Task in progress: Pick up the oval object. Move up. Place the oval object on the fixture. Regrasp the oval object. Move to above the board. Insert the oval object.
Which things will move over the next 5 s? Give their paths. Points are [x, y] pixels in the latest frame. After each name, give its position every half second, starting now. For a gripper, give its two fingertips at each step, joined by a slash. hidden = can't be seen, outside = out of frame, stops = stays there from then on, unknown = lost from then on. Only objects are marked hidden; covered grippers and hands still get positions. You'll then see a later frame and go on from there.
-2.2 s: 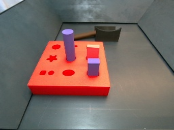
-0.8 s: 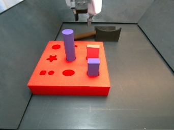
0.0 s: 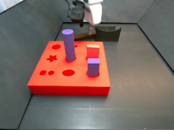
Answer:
brown oval peg: [84, 35] [84, 35] [84, 35] [85, 36] [86, 36] [87, 31] [87, 21] [87, 8] [90, 9] [97, 13] [105, 15]
gripper: [90, 34]/[83, 28] [90, 39]/[83, 32] [88, 39]/[84, 35] [88, 40]/[84, 36] [89, 41]/[86, 38] [90, 35]/[86, 32] [91, 27]/[87, 24] [91, 13]/[87, 10] [93, 10]/[88, 8] [102, 17]/[95, 16] [111, 18]/[103, 18]

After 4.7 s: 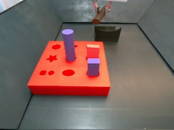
brown oval peg: [101, 15] [108, 15] [110, 4] [111, 0] [110, 0] [109, 13] [108, 24] [109, 28] stops
gripper: [106, 18]/[99, 17] [112, 18]/[104, 18] [115, 6]/[107, 7] [115, 3]/[107, 4] [115, 3]/[107, 4] [113, 17]/[106, 17] [112, 29]/[105, 29] [116, 31]/[102, 31] [119, 23]/[102, 23] [121, 10]/[103, 10] [112, 11]/[94, 10]

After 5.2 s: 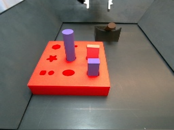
gripper: [108, 11]/[90, 10] [95, 20]/[78, 19] [93, 30]/[77, 26] [92, 31]/[79, 23] [91, 32]/[82, 20] [89, 32]/[85, 16] [86, 31]/[87, 14] [85, 31]/[87, 14] [85, 31]/[86, 14] [93, 31]/[93, 13] [100, 31]/[100, 14]

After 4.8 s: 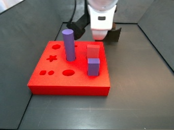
brown oval peg: [109, 29] hidden hidden [112, 21] [117, 6] hidden hidden [94, 0] [82, 0] [74, 0] [76, 0]
gripper: [97, 31]/[97, 13] [103, 32]/[103, 14] [107, 32]/[108, 14] [111, 22]/[112, 13] [118, 5]/outside outside outside outside outside outside outside

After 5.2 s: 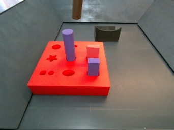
brown oval peg: [78, 0] [79, 0] [76, 4] [78, 13] [80, 21] [79, 25] [74, 31] [67, 42] [66, 46] [66, 49] [66, 51]
gripper: outside outside outside outside outside [77, 0]/outside [70, 20]/[72, 14] [59, 37]/[64, 29] [60, 38]/[64, 31] [62, 42]/[65, 35] [62, 43]/[64, 36]

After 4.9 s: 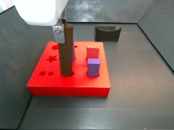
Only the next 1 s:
brown oval peg: [66, 50] [67, 54] [69, 59]
gripper: [62, 43]/[64, 36] [68, 50]/[71, 42] [64, 55]/[67, 47]

